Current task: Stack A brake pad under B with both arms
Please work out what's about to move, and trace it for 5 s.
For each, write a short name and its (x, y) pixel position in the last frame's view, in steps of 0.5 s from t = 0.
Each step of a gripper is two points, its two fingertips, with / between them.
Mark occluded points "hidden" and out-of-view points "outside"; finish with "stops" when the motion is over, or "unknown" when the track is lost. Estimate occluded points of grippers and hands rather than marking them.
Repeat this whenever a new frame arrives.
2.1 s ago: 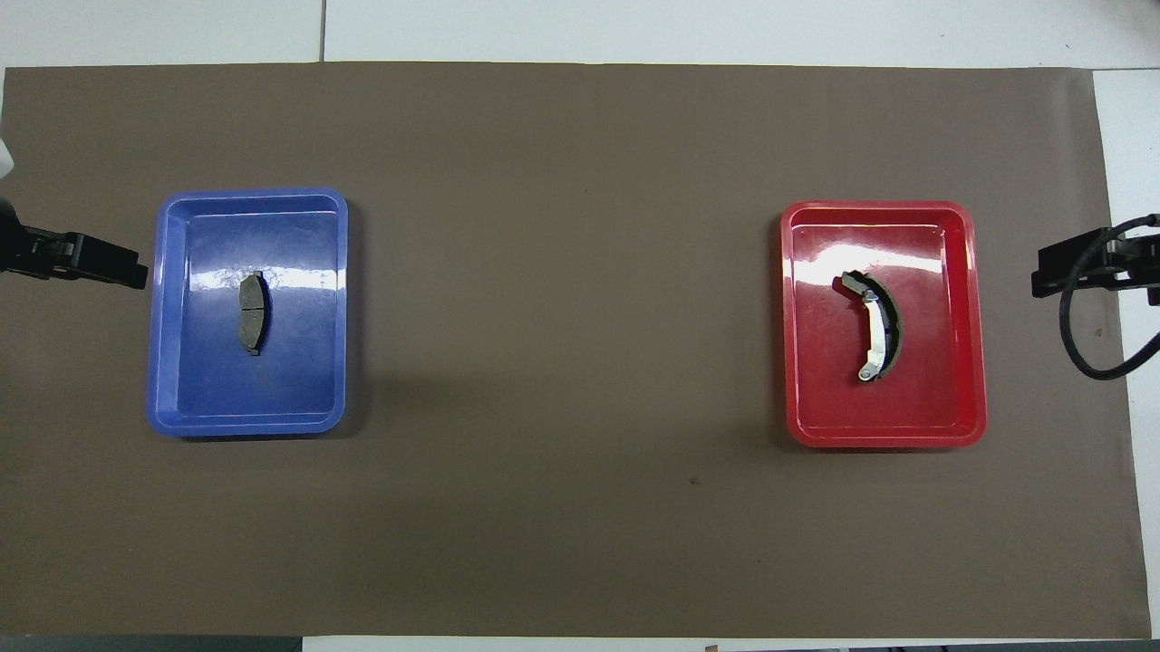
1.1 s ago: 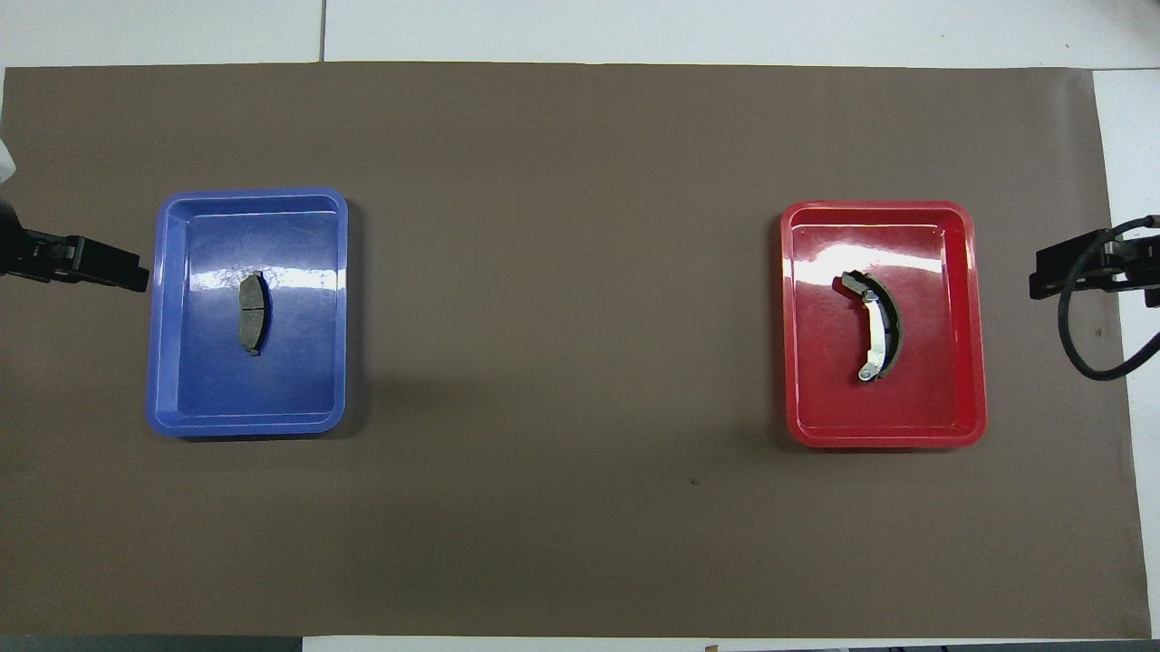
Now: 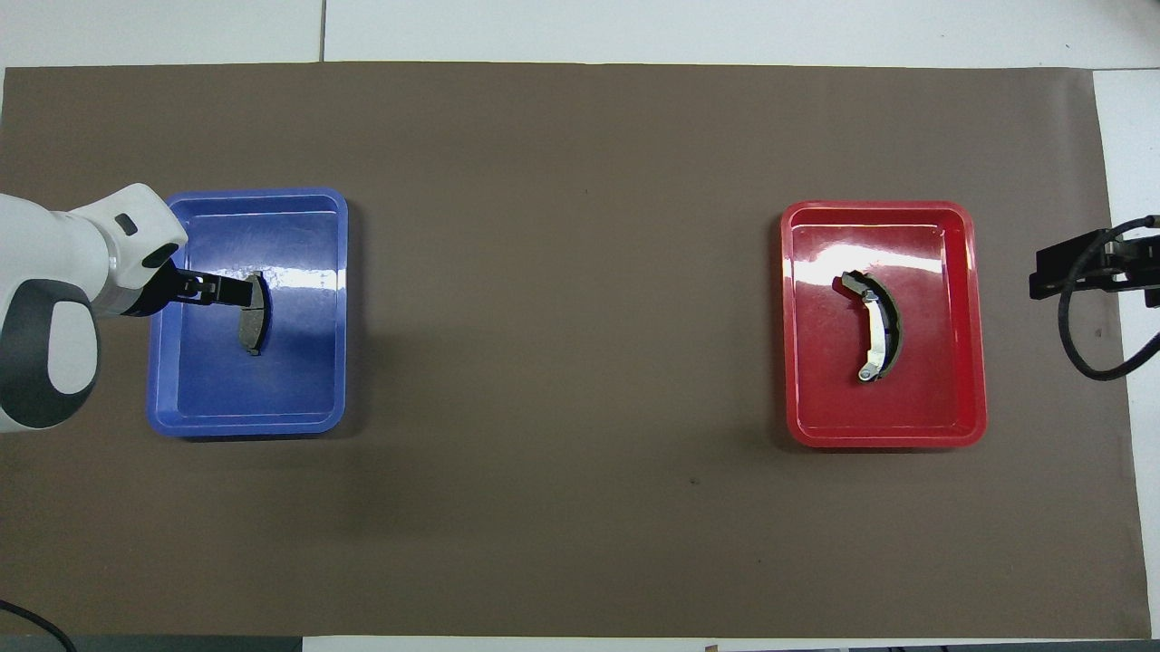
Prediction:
small dark grey brake pad: (254, 313) (254, 313) (254, 313) (251, 309) (295, 278) (474, 312) hidden hidden (567, 335) stops
curved black and silver brake shoe: (872, 326) (872, 326) (872, 326) (872, 326) (872, 326) (870, 326) (883, 313) (860, 299) (777, 305) (653, 312) (582, 317)
robot's left gripper: (239, 290)/(169, 284) (272, 311)/(212, 307) (276, 309)/(219, 307) (259, 302)/(233, 301) (288, 267)/(261, 266) (505, 300)/(478, 299) (573, 319)/(548, 318) (584, 322)/(550, 322) (517, 270)/(451, 273) (296, 259)/(222, 250) (146, 263)/(60, 253)
robot's right gripper: (1152, 293)/(1042, 285) (1099, 269)/(1001, 262) (937, 282)/(866, 288) (922, 311)/(858, 319) (911, 316)/(855, 322) (893, 317)/(865, 320) (902, 310)/(873, 314) (882, 287)/(851, 292) (822, 292)/(791, 295) (675, 309)/(644, 310) (604, 316)/(575, 315)

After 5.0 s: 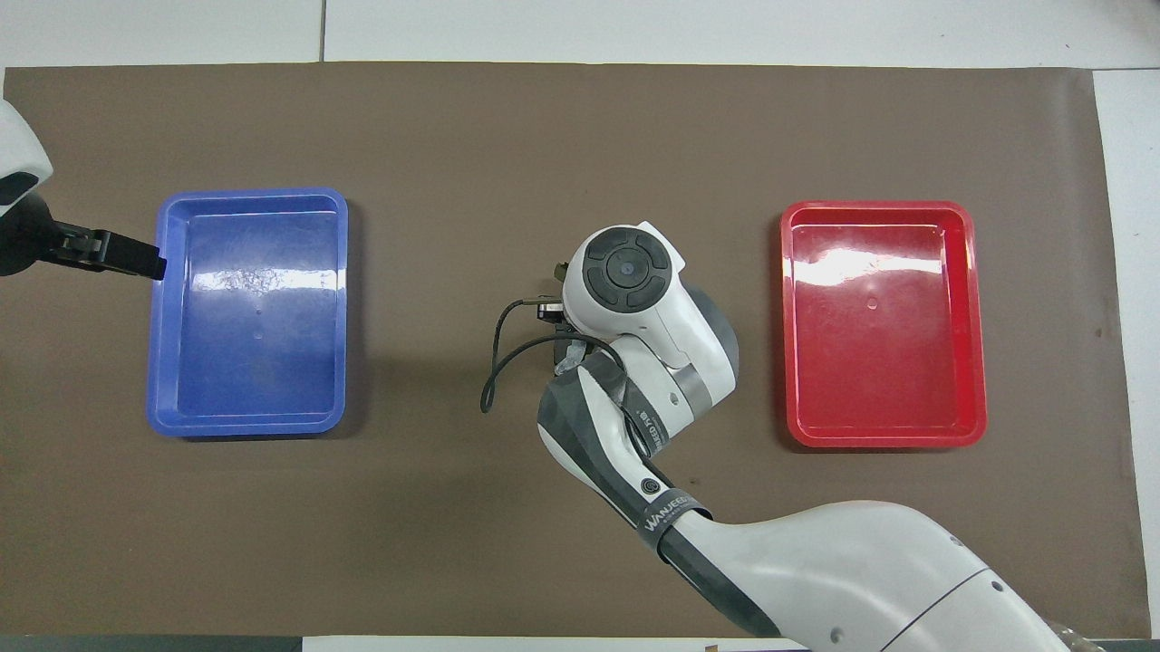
robot's left gripper: (152, 264)/(67, 254) (119, 256)/(29, 245) (123, 253)/(33, 246) (104, 254)/(9, 246) stops
robot's right gripper: (605, 316)/(576, 315) (608, 318)/(580, 318) (605, 313)/(576, 313) (605, 314)/(576, 314) (603, 315)/(575, 315) (608, 314)/(561, 314) (656, 287)/(589, 281) (823, 227)/(746, 215) (978, 226)/(887, 215) (1133, 302)/(1021, 286) outside/(1047, 292)

